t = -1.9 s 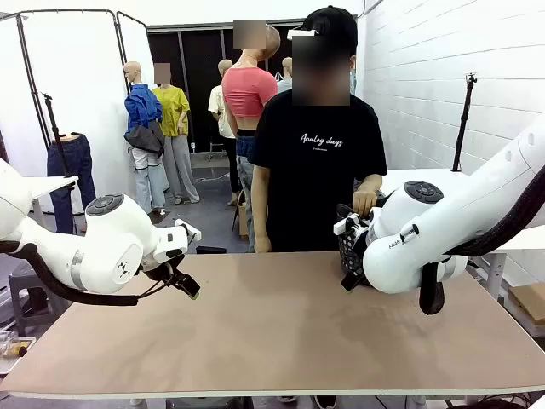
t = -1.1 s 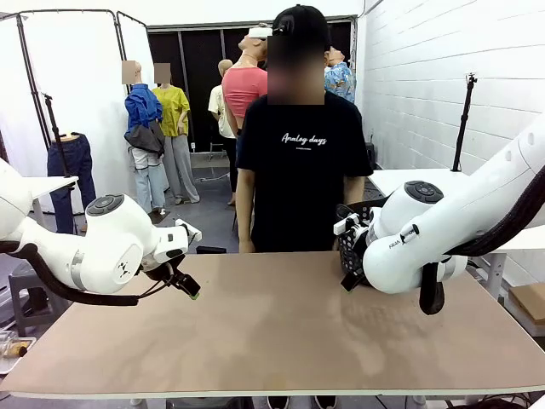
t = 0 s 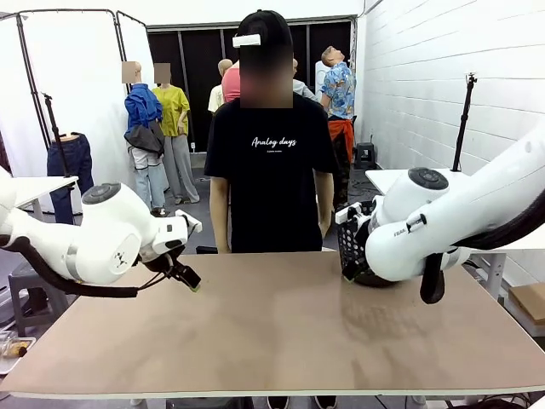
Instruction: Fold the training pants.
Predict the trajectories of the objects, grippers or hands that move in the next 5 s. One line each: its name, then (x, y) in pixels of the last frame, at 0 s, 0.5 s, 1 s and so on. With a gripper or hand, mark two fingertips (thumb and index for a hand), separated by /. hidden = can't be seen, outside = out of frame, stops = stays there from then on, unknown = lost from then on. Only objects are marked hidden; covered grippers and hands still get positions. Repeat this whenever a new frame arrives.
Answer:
gray training pants: (374, 245) (374, 245) (374, 245) (374, 245) (374, 245) (374, 245) (374, 245) (374, 245) (364, 205) (322, 94) (271, 142)
hand on the left: (231, 269)/(226, 281) outside outside (256, 264)/(252, 276) (284, 238)/(279, 249) (324, 200)/(321, 211) (350, 218)/(352, 226) (376, 236)/(383, 242) (366, 180)/(370, 187) (296, 49)/(301, 59) (253, 124)/(258, 133)
hand on the right: (321, 238)/(323, 248) (322, 261)/(326, 273) outside outside outside outside outside outside outside outside (310, 164)/(307, 178)
robot's left gripper: (196, 289)/(173, 276) (190, 257)/(166, 243) (189, 233)/(163, 216) stops
robot's right gripper: (372, 264)/(348, 279) (375, 228)/(350, 244) (380, 210)/(353, 226) stops

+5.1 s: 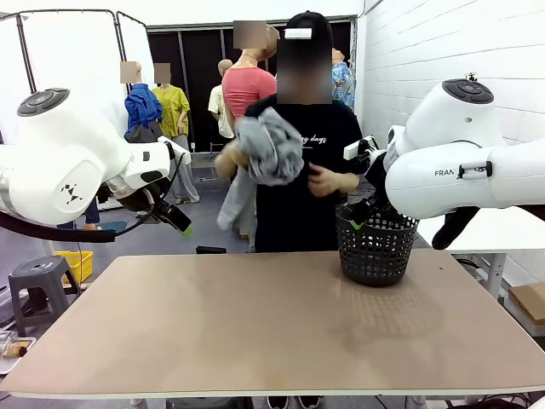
gray training pants: (261, 160) (270, 200) (277, 200) (282, 211) (277, 221) (282, 234) (281, 243) (278, 251) (263, 229) (258, 216) (252, 195)
hand on the left: (247, 150)/(251, 159) (260, 188)/(258, 199) (275, 159)/(278, 172) (277, 146)/(284, 155) (263, 148)/(267, 154) (254, 155)/(260, 173) (247, 168)/(252, 184) (239, 181)/(244, 192) (203, 145)/(207, 159) (197, 118)/(204, 133) (173, 84)/(183, 99)
hand on the right: (310, 164)/(307, 178) (297, 184)/(294, 196) (288, 147)/(282, 156) (289, 146)/(281, 160) (303, 193)/(299, 203) (332, 180)/(327, 185) (332, 180)/(326, 188) (324, 188)/(317, 198) (316, 153)/(305, 167) (315, 121)/(305, 136) (312, 98)/(301, 112)

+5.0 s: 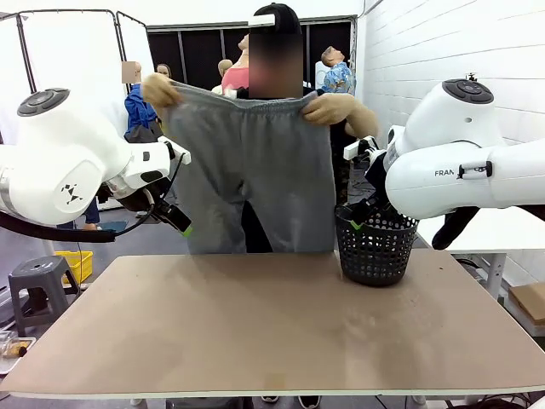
gray training pants: (252, 195) (256, 209) (263, 212) (272, 211) (275, 211) (274, 209) (271, 206) stops
hand on the left: (173, 84)/(183, 99) (203, 84)/(202, 105) (230, 89)/(232, 104) (257, 97)/(267, 102) (251, 111)/(256, 124) (253, 111)/(255, 129) (271, 100)/(276, 114) (270, 93)/(274, 108) (275, 91)/(279, 106) (279, 94)/(284, 109) (283, 101)/(280, 119)
hand on the right: (312, 98)/(301, 112) (308, 84)/(289, 110) (299, 89)/(282, 114) (289, 100)/(277, 118) (289, 107)/(277, 122) (299, 121)/(287, 132) (308, 146)/(298, 154) (306, 193)/(299, 202) (309, 209)/(304, 219) (310, 200)/(306, 210) (297, 147)/(287, 159)

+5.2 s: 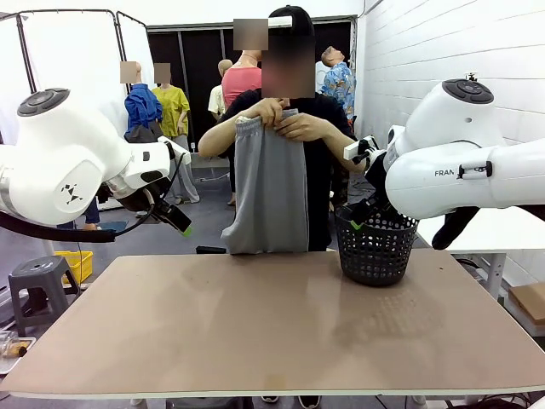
gray training pants: (269, 210) (267, 219) (259, 219) (255, 217) (260, 215) (269, 223) (273, 229) (273, 231) (272, 234) stops
hand on the left: (285, 104)/(278, 124) (253, 132)/(255, 147) (255, 135)/(258, 149) (266, 127)/(259, 150) (292, 123)/(270, 148) (300, 133)/(280, 161) (302, 140)/(284, 172) (305, 142)/(285, 174) (302, 148)/(281, 179) (301, 156)/(283, 183) (291, 165)/(285, 182)
hand on the right: (290, 115)/(275, 128) (285, 135)/(271, 150) (278, 129)/(271, 145) (309, 160)/(315, 173) outside outside outside outside outside outside outside
robot's left gripper: (187, 232)/(161, 216) (187, 232)/(161, 216) (187, 232)/(161, 216) (187, 232)/(161, 216) (187, 232)/(161, 216) (187, 232)/(161, 216) (187, 232)/(161, 216) (187, 232)/(161, 216) (174, 245)/(161, 219) (160, 257)/(164, 228) (159, 257)/(164, 228)
robot's right gripper: (382, 209)/(355, 225) (382, 209)/(355, 225) (382, 209)/(355, 225) (382, 209)/(355, 225) (382, 209)/(355, 225) (382, 209)/(355, 225) (382, 209)/(355, 225) (382, 209)/(355, 225) (389, 210)/(373, 233) (391, 220)/(393, 248) (392, 217)/(394, 246)

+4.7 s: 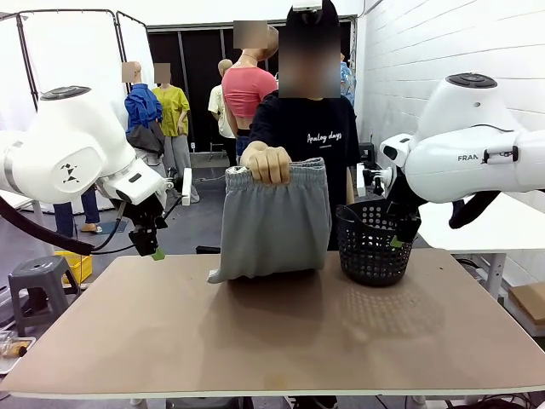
robot's left gripper: (160, 258)/(165, 228) (160, 259)/(165, 230) (170, 270)/(176, 243) (188, 261)/(193, 235) (204, 258)/(207, 232) (219, 250)/(219, 226) (234, 248)/(233, 224) (239, 239)/(237, 216) (237, 240)/(234, 217) (243, 232)/(239, 210) (252, 231)/(250, 210)
robot's right gripper: (392, 216)/(394, 245) (391, 216)/(393, 245) (380, 233)/(386, 260) (359, 229)/(365, 255) (337, 222)/(340, 246) (326, 224)/(330, 247) (316, 217)/(320, 240) (310, 213)/(316, 236) (309, 214)/(314, 237) (304, 214)/(310, 237) (296, 205)/(305, 227)

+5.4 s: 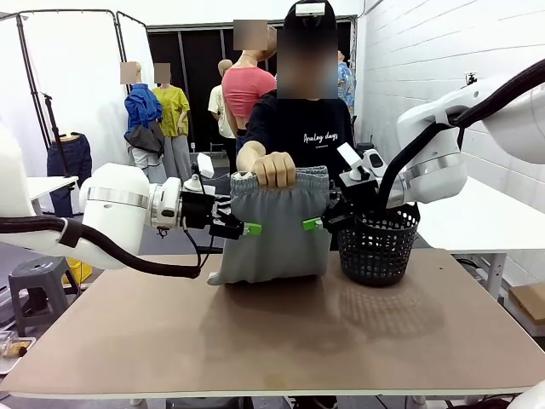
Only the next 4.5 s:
hand on the left: (298, 170)/(292, 186) (319, 167)/(293, 189) (317, 166)/(291, 190) (314, 163)/(290, 187) (311, 162)/(296, 167) outside outside outside outside outside
robot's left gripper: (261, 230)/(259, 210) (269, 224)/(267, 208) (268, 216)/(267, 209) (265, 213)/(265, 212) stops
robot's right gripper: (292, 202)/(302, 225) (284, 207)/(293, 224) (286, 212)/(289, 217) (288, 210)/(289, 211) stops

